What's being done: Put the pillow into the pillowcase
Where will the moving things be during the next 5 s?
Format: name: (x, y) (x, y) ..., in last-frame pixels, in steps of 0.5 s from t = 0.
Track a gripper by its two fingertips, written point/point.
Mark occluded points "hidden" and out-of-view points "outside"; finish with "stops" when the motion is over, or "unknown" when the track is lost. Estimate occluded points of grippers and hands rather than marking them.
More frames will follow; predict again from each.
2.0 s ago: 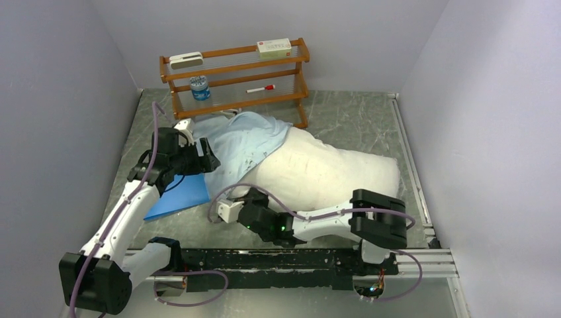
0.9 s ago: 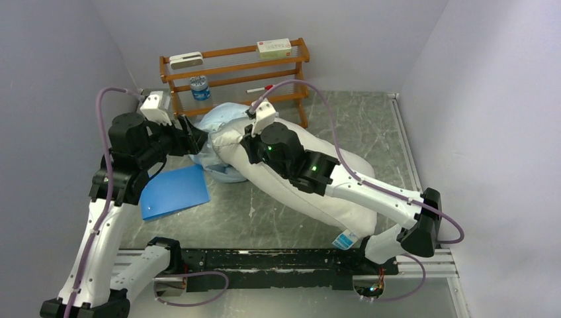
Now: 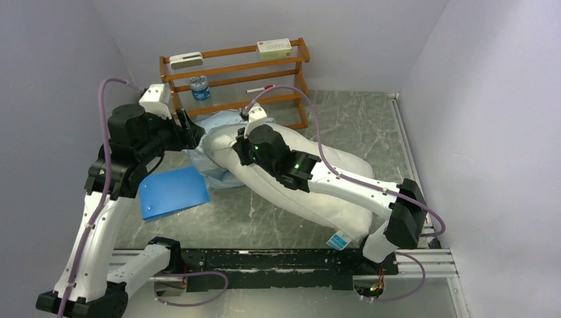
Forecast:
white pillow: (296, 177) (296, 177) (296, 177) (296, 177) (296, 177) (297, 178) (298, 180) (297, 183) (292, 191) (288, 199) (288, 199)
light blue pillowcase: (221, 148) (221, 148) (221, 148) (221, 148) (221, 148) (223, 146) (227, 143) (224, 150) (215, 170) (207, 188) (207, 188)
robot's left gripper: (185, 129)/(204, 130) (217, 141)/(228, 144) (212, 133)/(229, 136) (199, 135)/(220, 139) (196, 131)/(210, 133) (209, 130)/(209, 130) (247, 130)/(247, 130) (262, 141)/(262, 141) (243, 153)/(254, 158) (234, 144)/(252, 151) (237, 143)/(256, 152)
robot's right gripper: (235, 145)/(235, 144) (234, 143)/(234, 143) (233, 145)/(233, 145) (233, 144)/(233, 144) (232, 145)/(233, 145) (231, 148)/(232, 148) (237, 140)/(238, 140) (239, 148)/(245, 146) (259, 164)/(278, 155) (273, 143)/(295, 136) (268, 152)/(282, 147)

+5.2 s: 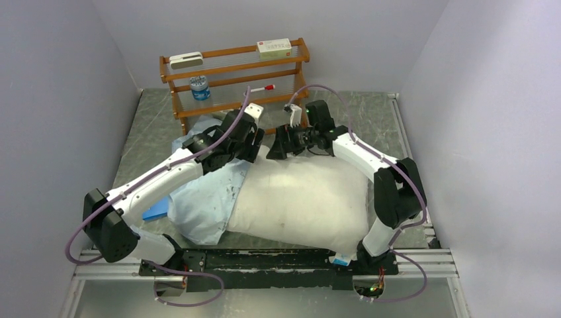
white pillow: (288, 199) (288, 200) (289, 198) (289, 194) (289, 194) (289, 195) (286, 186) (286, 186) (286, 184) (273, 176) (285, 165)
light blue pillowcase: (207, 188) (208, 187) (218, 175) (231, 158) (233, 158) (228, 161) (226, 161) (227, 157) (222, 151) (206, 133) (224, 123)
robot's left gripper: (237, 143)/(255, 150) (250, 149)/(250, 149) (272, 141)/(272, 141) (288, 150)/(288, 150) (291, 166)/(291, 166) (270, 147)/(279, 153) (218, 129)/(235, 130) (179, 142)/(194, 136) (178, 137)/(191, 134) (154, 99)/(172, 101) (197, 127)/(211, 134)
robot's right gripper: (267, 157)/(279, 152) (272, 162)/(272, 162) (270, 155)/(270, 155) (272, 147)/(272, 147) (281, 149)/(281, 149) (281, 143)/(289, 144) (262, 152)/(278, 143) (249, 213)/(255, 185) (241, 185)/(241, 184) (252, 141)/(252, 141) (279, 132)/(280, 132)

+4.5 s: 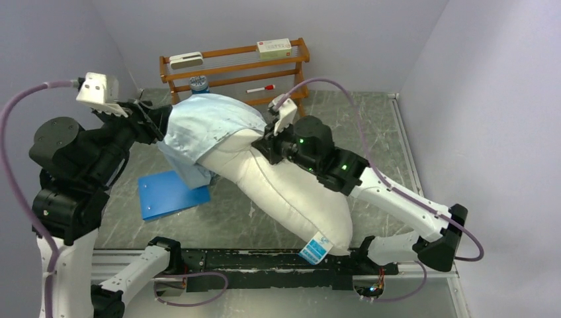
white pillow: (272, 176) (285, 165) (285, 165) (284, 167) (285, 163) (285, 160) (285, 159) (283, 160) (282, 179) (279, 204) (274, 221)
light blue pillowcase: (205, 132) (224, 123) (224, 123) (225, 125) (228, 121) (235, 121) (241, 125) (236, 135) (228, 158) (220, 179) (213, 190)
robot's left gripper: (155, 101)/(172, 103) (197, 127)/(212, 134) (200, 129)/(216, 130) (211, 135)/(220, 134) (230, 131)/(230, 131) (259, 141)/(259, 141) (299, 174)/(299, 174) (296, 183)/(298, 190) (250, 146)/(258, 157) (234, 142)/(250, 147) (236, 138)/(254, 142)
robot's right gripper: (254, 141)/(254, 141) (280, 131)/(280, 131) (279, 131)/(279, 131) (275, 133)/(276, 133) (279, 126)/(279, 126) (283, 116)/(283, 116) (285, 112)/(286, 112) (275, 113)/(275, 113) (267, 142)/(268, 142) (253, 190)/(259, 172) (273, 163)/(291, 146)

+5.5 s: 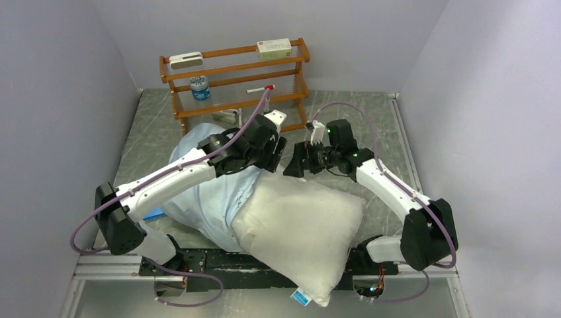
white pillow: (275, 221) (275, 220) (276, 206) (277, 195) (277, 191) (277, 191) (277, 191) (277, 191) (277, 191) (277, 191) (271, 193)
light blue pillowcase: (209, 189) (210, 188) (222, 178) (229, 170) (231, 166) (235, 166) (236, 166) (235, 165) (235, 164) (235, 162) (227, 164)
robot's left gripper: (261, 153)/(278, 161) (256, 161)/(265, 166) (286, 164)/(286, 164) (302, 168)/(302, 168) (307, 172)/(307, 172) (275, 146)/(286, 152) (241, 140)/(255, 143) (213, 143)/(228, 143) (216, 149)/(229, 150) (215, 151)/(228, 152) (211, 144)/(223, 146)
robot's right gripper: (284, 172)/(299, 167) (283, 184)/(296, 180) (279, 178)/(279, 178) (273, 153)/(273, 153) (272, 148)/(272, 148) (289, 139)/(300, 141) (286, 139)/(303, 137) (248, 189)/(262, 171) (258, 230)/(264, 204) (278, 230)/(284, 203) (272, 209)/(272, 209)

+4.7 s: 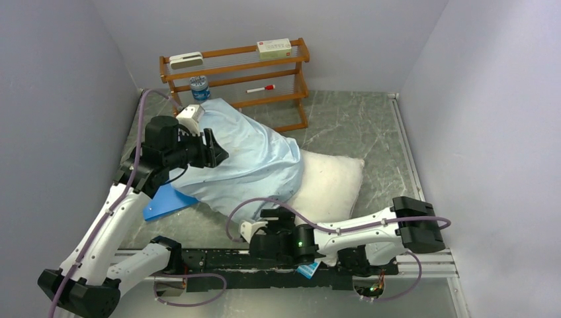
white pillow: (277, 191) (267, 196) (264, 189) (264, 184) (265, 183) (265, 183) (265, 183) (266, 181) (265, 179) (265, 177) (277, 174)
light blue pillowcase: (235, 162) (220, 166) (219, 165) (216, 161) (212, 155) (211, 155) (211, 155) (215, 153) (216, 150) (216, 152) (227, 160)
robot's left gripper: (215, 152)/(227, 154) (197, 115)/(211, 116) (179, 86)/(193, 88) (208, 139)/(221, 145) (242, 176)/(261, 188) (235, 167)/(254, 174) (230, 163)/(250, 170) (263, 164)/(263, 164) (318, 178)/(318, 178) (300, 162)/(309, 169) (233, 137)/(249, 142)
robot's right gripper: (278, 226)/(281, 207) (257, 204)/(258, 203) (268, 165)/(268, 165) (284, 153)/(284, 152) (284, 150)/(284, 150) (284, 151)/(284, 151) (283, 151)/(283, 151) (283, 152)/(283, 152) (285, 147)/(285, 147) (282, 137)/(292, 137) (300, 113)/(327, 112)

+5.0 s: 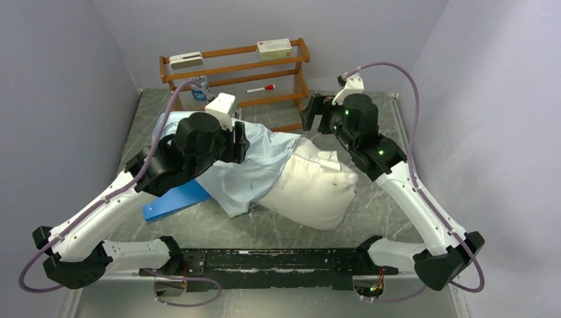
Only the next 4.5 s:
white pillow: (278, 174) (261, 199) (249, 231) (245, 238) (245, 238) (249, 229) (260, 205) (266, 187) (271, 181) (275, 177)
light blue pillowcase: (228, 161) (210, 179) (203, 204) (200, 209) (199, 210) (203, 203) (214, 186) (222, 173) (221, 168) (220, 165)
robot's left gripper: (233, 138)/(250, 143) (238, 156)/(252, 163) (233, 144)/(248, 149) (216, 127)/(234, 131) (207, 125)/(226, 129) (200, 127)/(216, 130) (208, 135)/(224, 142) (223, 156)/(237, 166) (232, 160)/(245, 169) (237, 149)/(250, 157)
robot's right gripper: (301, 112)/(327, 111) (296, 126)/(319, 121) (247, 204)/(265, 184) (237, 249)/(252, 220) (236, 252)/(253, 225) (249, 222)/(250, 221) (271, 178)/(271, 178) (280, 161)/(281, 161) (283, 155)/(285, 155) (286, 131)/(307, 127)

